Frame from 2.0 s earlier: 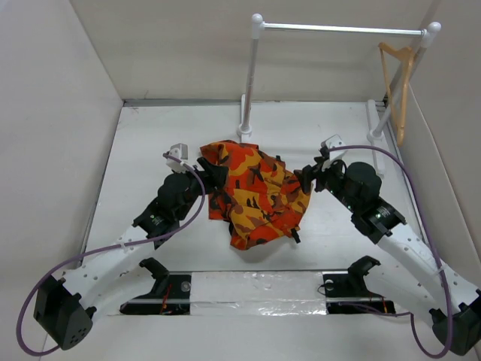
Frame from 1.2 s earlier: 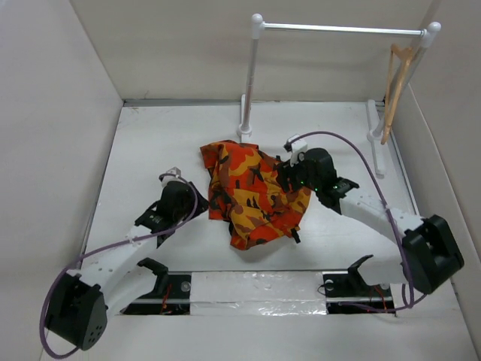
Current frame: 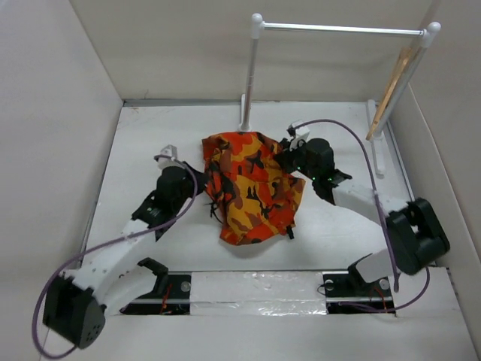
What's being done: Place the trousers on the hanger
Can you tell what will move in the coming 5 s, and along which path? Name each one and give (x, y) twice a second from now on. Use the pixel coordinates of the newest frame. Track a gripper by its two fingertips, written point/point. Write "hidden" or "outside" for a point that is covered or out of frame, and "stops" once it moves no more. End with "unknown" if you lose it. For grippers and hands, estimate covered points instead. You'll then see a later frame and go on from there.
orange camouflage trousers: (252, 187) (248, 181) (256, 199) (255, 210) (245, 194) (243, 190) (242, 190) (242, 190) (245, 184) (249, 176) (246, 182)
robot's left gripper: (205, 176)/(207, 175) (96, 133)/(98, 131) (139, 123)/(142, 121) (111, 140)/(113, 138) (96, 109)/(99, 105) (145, 147)/(149, 143) (209, 212)/(216, 209) (221, 241)/(238, 242) (224, 237)/(227, 237) (160, 178)/(163, 177) (107, 180)/(110, 178)
robot's right gripper: (275, 155)/(275, 155) (314, 113)/(314, 113) (339, 141)/(339, 141) (340, 163)/(340, 163) (373, 155)/(373, 155) (360, 144)/(360, 144) (362, 140)/(362, 140) (362, 139)/(362, 139) (365, 139)/(365, 139) (370, 139)/(370, 139) (370, 148)/(370, 148)

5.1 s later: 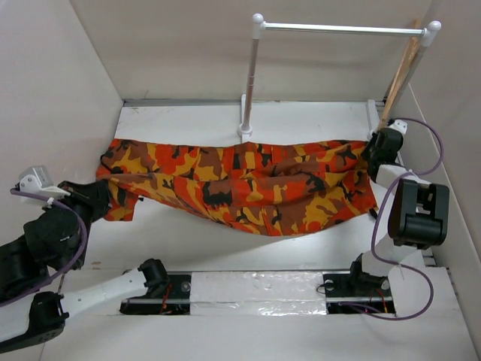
orange camouflage trousers: (245, 183) (240, 191) (234, 193) (234, 193) (234, 193) (234, 193) (229, 194) (220, 195) stops
robot's left gripper: (105, 180)/(107, 179) (80, 184)/(96, 172) (239, 177)/(243, 177) (301, 203)/(303, 204) (322, 218)/(333, 232) (344, 219)/(354, 232) (329, 230)/(331, 232) (299, 230)/(301, 232) (293, 230)/(294, 232) (293, 233)/(294, 235) (289, 235)/(291, 237)
robot's right gripper: (370, 148)/(370, 149) (371, 140)/(382, 146) (361, 157)/(365, 158) (339, 169)/(339, 169) (323, 147)/(328, 144) (324, 136)/(332, 131) (347, 133)/(347, 132) (345, 178)/(354, 179) (360, 199)/(369, 204) (353, 196)/(362, 201) (356, 194)/(364, 197)

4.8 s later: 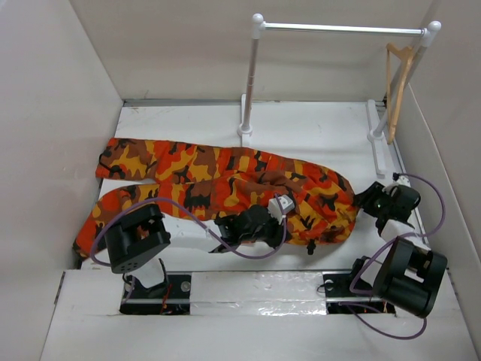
orange camouflage trousers: (219, 196) (219, 196) (219, 196) (225, 196) (240, 194) stops
robot's left gripper: (290, 235)/(292, 237) (289, 235)/(291, 237) (289, 236)/(291, 238) (308, 233)/(310, 235) (352, 229)/(354, 231) (309, 206)/(319, 214) (201, 175)/(210, 171) (140, 194)/(146, 181) (128, 194)/(133, 183) (126, 190)/(127, 188) (139, 161)/(141, 159)
robot's right gripper: (354, 195)/(361, 199) (356, 200)/(365, 205) (356, 201)/(356, 201) (374, 171)/(374, 171) (385, 151)/(385, 151) (383, 134)/(392, 142) (340, 164)/(340, 164) (290, 180)/(290, 180) (292, 178)/(292, 178) (300, 176)/(300, 176) (302, 176)/(302, 176)

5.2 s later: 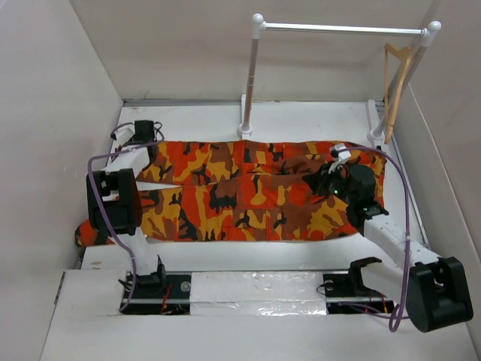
orange camouflage trousers: (242, 192) (242, 192) (242, 191) (246, 188) (247, 188) (247, 188) (247, 188) (250, 187) (256, 186) stops
robot's left gripper: (141, 167)/(144, 164) (117, 200)/(125, 185) (121, 197)/(122, 195) (133, 176)/(137, 171) (116, 172)/(117, 170) (103, 217)/(106, 208) (107, 213)/(107, 211) (114, 178)/(115, 176) (129, 153)/(130, 151) (153, 159)/(155, 158) (115, 178)/(117, 177)
robot's right gripper: (302, 176)/(302, 176) (301, 177)/(301, 177) (300, 178)/(300, 178) (300, 180)/(300, 180) (300, 178)/(300, 178) (300, 177)/(300, 177) (301, 177)/(301, 177) (311, 177)/(311, 177) (355, 194)/(355, 194) (384, 205)/(396, 218) (375, 208)/(375, 208)

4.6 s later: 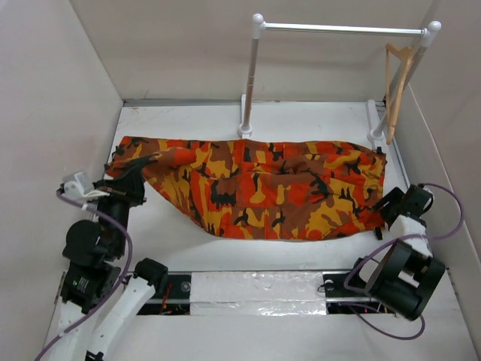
orange camouflage trousers: (256, 186) (258, 187) (259, 188) (260, 188) (260, 188) (260, 188) (260, 188) (260, 188) (265, 193) (258, 185) (251, 176)
robot's left gripper: (139, 164)/(141, 163) (117, 179)/(120, 178) (127, 181)/(129, 180) (124, 183)/(126, 182) (123, 184)/(125, 183) (122, 183)/(124, 182) (121, 184)/(123, 183) (127, 181)/(129, 180) (129, 179)/(131, 178) (115, 172)/(118, 170) (125, 160)/(127, 158)
robot's right gripper: (377, 207)/(389, 219) (378, 204)/(378, 204) (387, 191)/(400, 203) (382, 211)/(392, 223) (386, 217)/(386, 217) (425, 199)/(425, 200) (372, 214)/(382, 226) (373, 206)/(374, 206) (391, 205)/(391, 205) (409, 195)/(409, 195) (399, 178)/(399, 178)

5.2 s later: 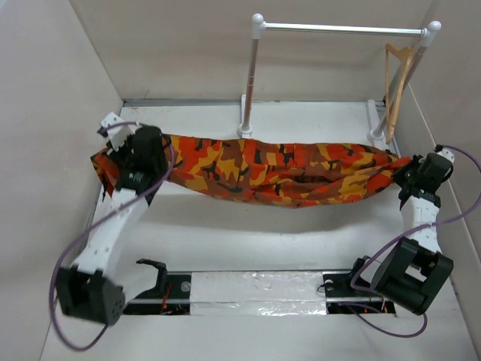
orange camouflage trousers: (248, 171) (252, 165) (255, 159) (258, 159) (259, 160) (259, 160) (259, 160) (259, 160) (260, 160) (265, 165) (264, 181)
robot's left gripper: (116, 149)/(118, 146) (111, 151)/(113, 149) (121, 137)/(122, 135) (123, 134)/(130, 129) (124, 147)/(135, 139) (125, 180)/(135, 170) (130, 177)/(139, 166) (139, 169)/(140, 167) (131, 165)/(132, 164) (125, 161)/(127, 159) (115, 170)/(117, 168)
robot's right gripper: (398, 170)/(398, 170) (397, 154)/(397, 154) (386, 141)/(386, 141) (383, 141)/(383, 141) (375, 139)/(390, 149) (370, 153)/(370, 153) (339, 165)/(349, 167) (326, 178)/(337, 182) (328, 179)/(331, 180) (333, 180)/(333, 180) (345, 190)/(345, 190)

